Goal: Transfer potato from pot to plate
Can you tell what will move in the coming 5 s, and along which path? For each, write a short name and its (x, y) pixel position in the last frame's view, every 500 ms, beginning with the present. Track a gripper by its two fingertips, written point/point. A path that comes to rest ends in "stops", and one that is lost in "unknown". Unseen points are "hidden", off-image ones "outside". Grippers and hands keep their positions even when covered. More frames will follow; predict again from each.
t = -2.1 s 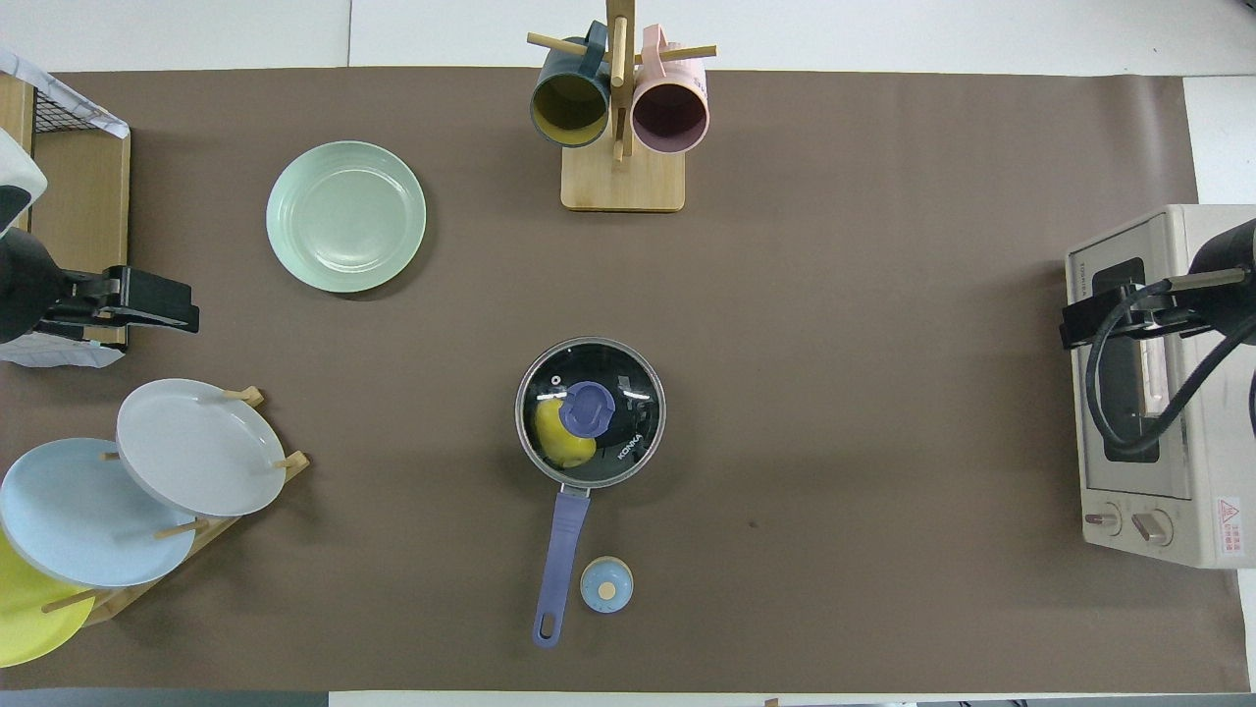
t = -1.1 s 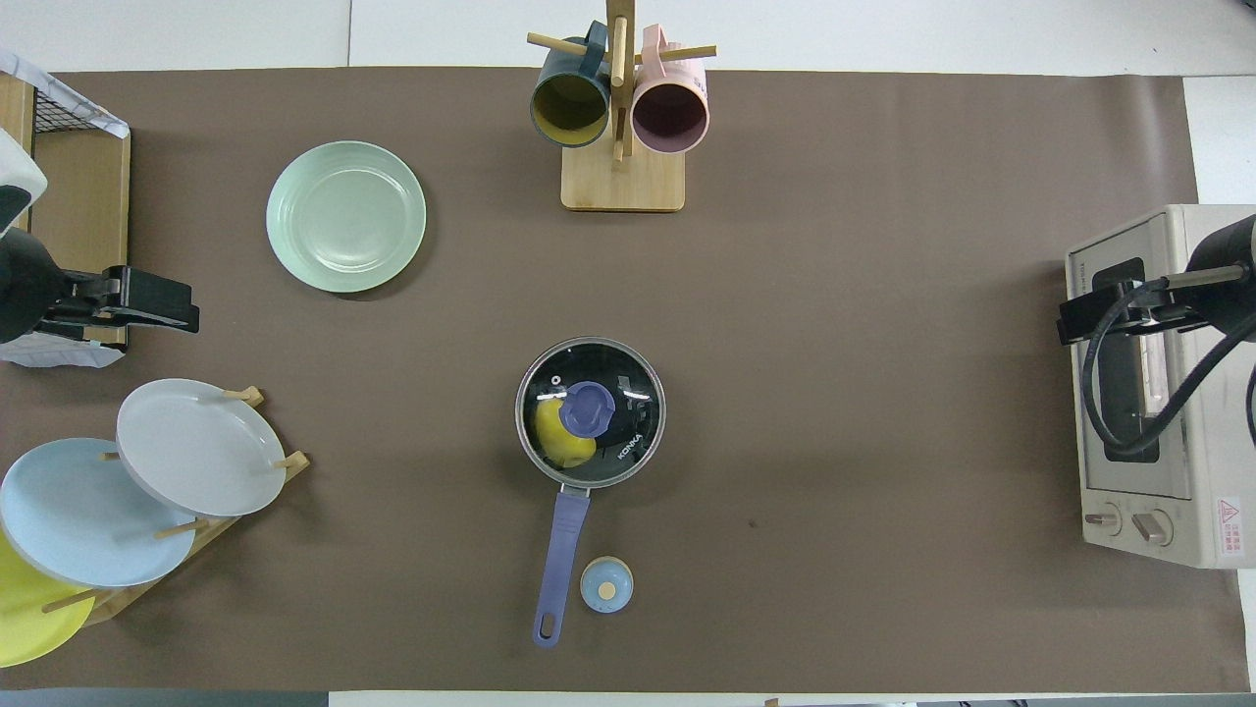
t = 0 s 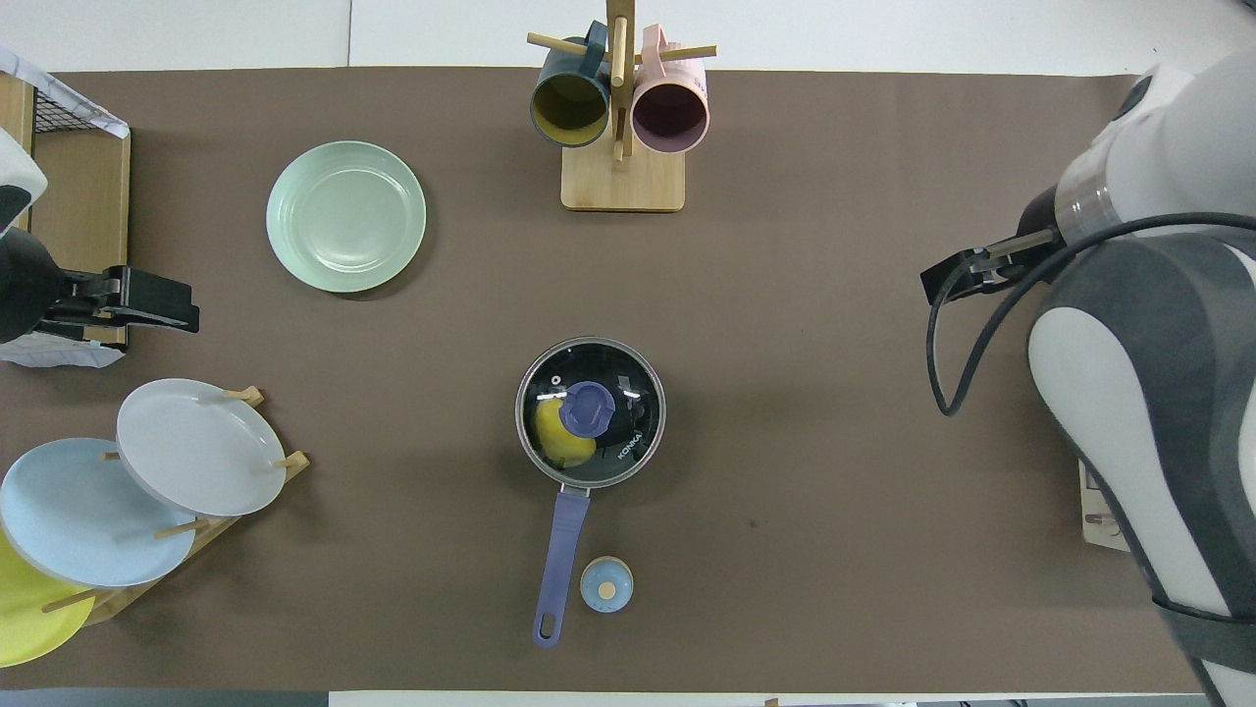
robot's right gripper: (969, 253)/(875, 274) (744, 329)/(646, 336) (614, 375)/(521, 382) (605, 391)/(527, 406) (617, 388)/(541, 403) (625, 387)/(550, 401) (621, 389)/(555, 401) stops

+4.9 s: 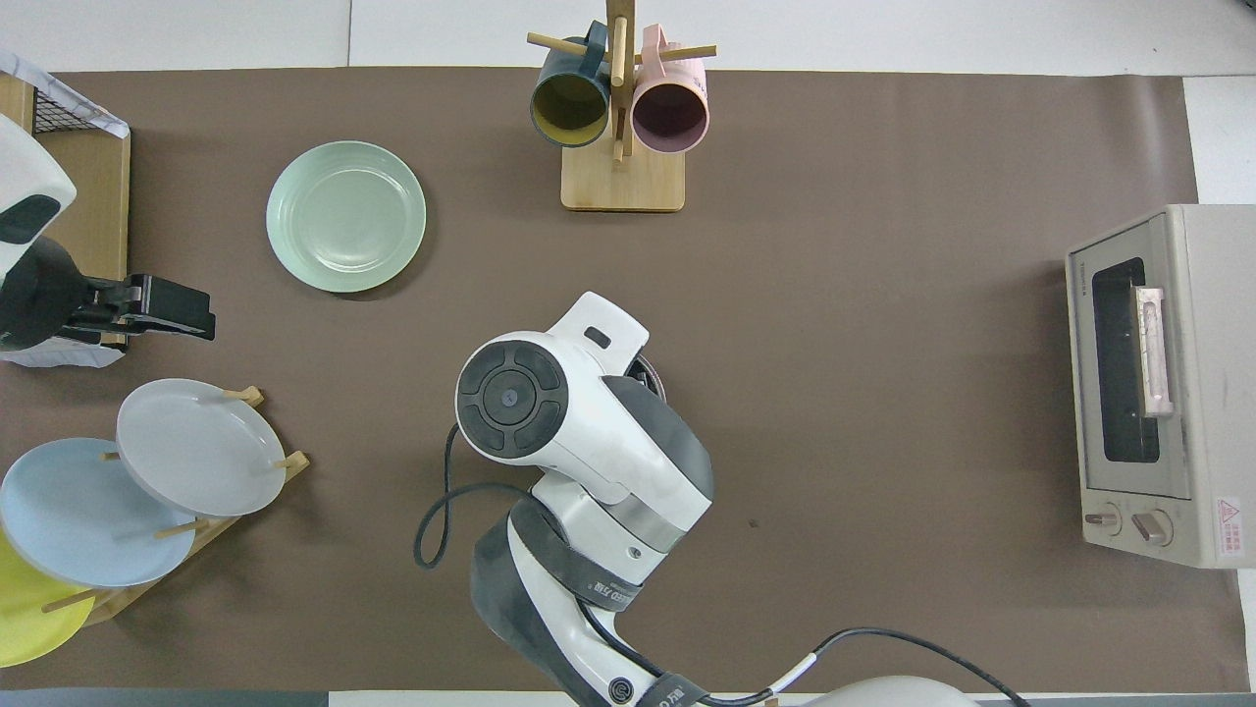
glass lid with blue knob: (591, 410) hidden (663, 361) (789, 307) (864, 296) (901, 296) stops
robot's left gripper: (200, 324)/(91, 329) (200, 324)/(91, 329) (303, 335)/(200, 345) (491, 372)/(400, 390) (597, 382)/(519, 398) (612, 398)/(539, 415) (619, 406)/(550, 426) (621, 423)/(550, 441) (619, 426)/(548, 444) (618, 429)/(548, 447) (626, 421)/(558, 443)
robot's right gripper: (612, 390)/(560, 399) (616, 373)/(560, 381) (702, 316)/(648, 333) (867, 257)/(819, 279) (911, 261)/(867, 286) (935, 271)/(890, 290) (945, 267)/(882, 292) (986, 275)/(905, 295) (1084, 304)/(986, 324) (1099, 319)/(999, 337) (1104, 326)/(1004, 343)

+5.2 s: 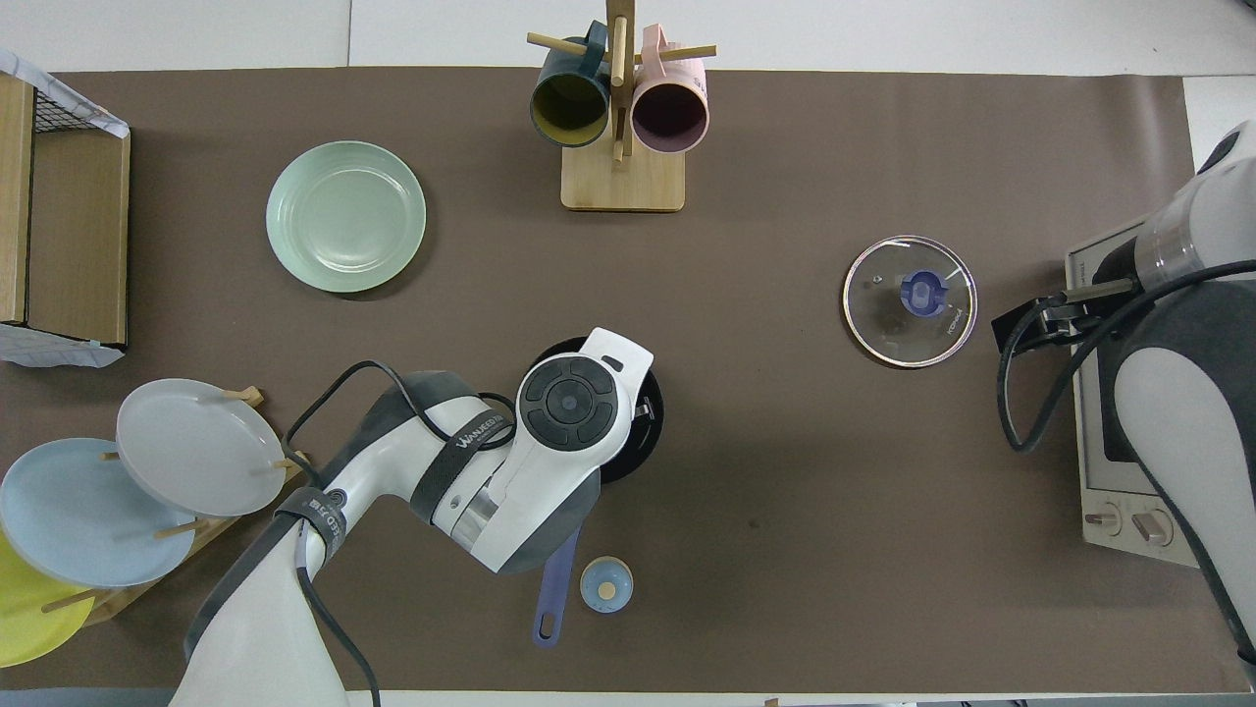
yellow potato: hidden hidden hidden hidden hidden hidden hidden (466, 316) (335, 207) (317, 180) (332, 177)
robot's left gripper: (621, 415)/(554, 440) (609, 401)/(545, 433) (610, 391)/(548, 426) (613, 387)/(554, 420) (603, 383)/(558, 409) (601, 382)/(553, 406) (566, 365)/(509, 389) (418, 259)/(354, 271) (333, 197)/(277, 195) (339, 178)/(288, 172) (357, 195)/(307, 189)
robot's right gripper: (1104, 326)/(1004, 343) (1111, 323)/(1010, 339) (1131, 317)/(1028, 331) stops

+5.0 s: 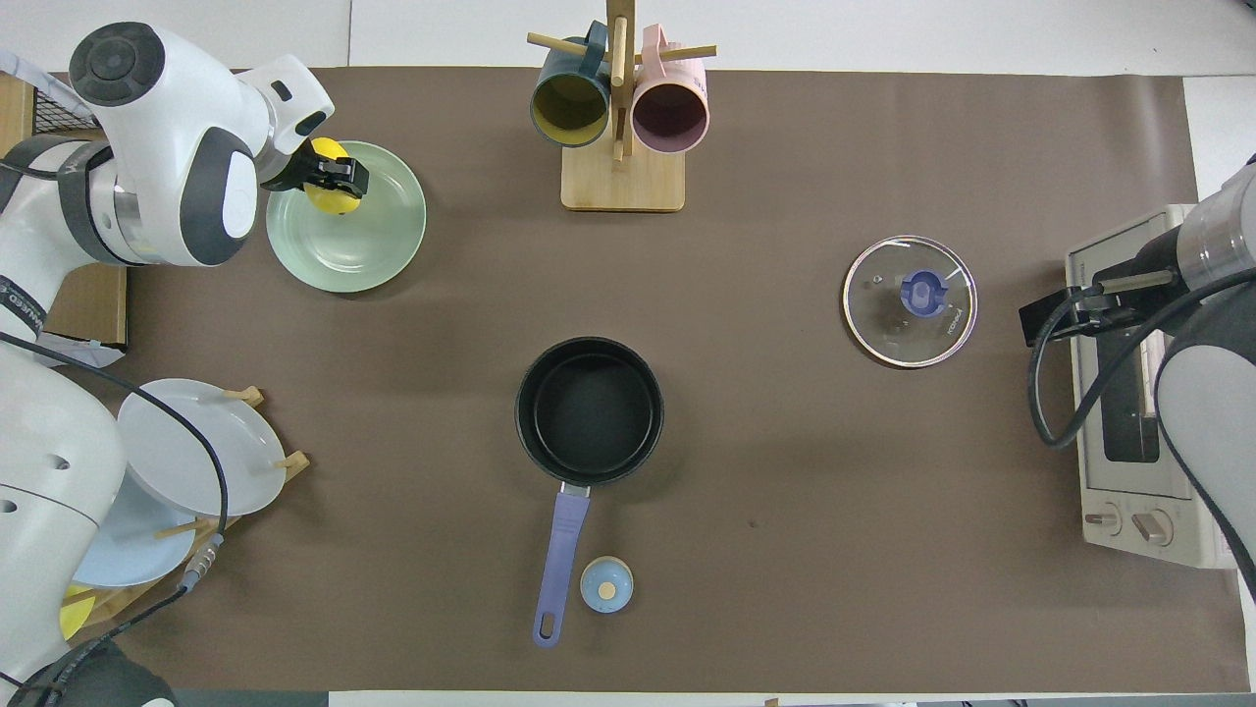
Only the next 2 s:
robot's left gripper: (357, 195)/(307, 189) (332, 187)/(260, 178) (223, 172)/(129, 164) (112, 279)/outside (155, 329)/(46, 327)

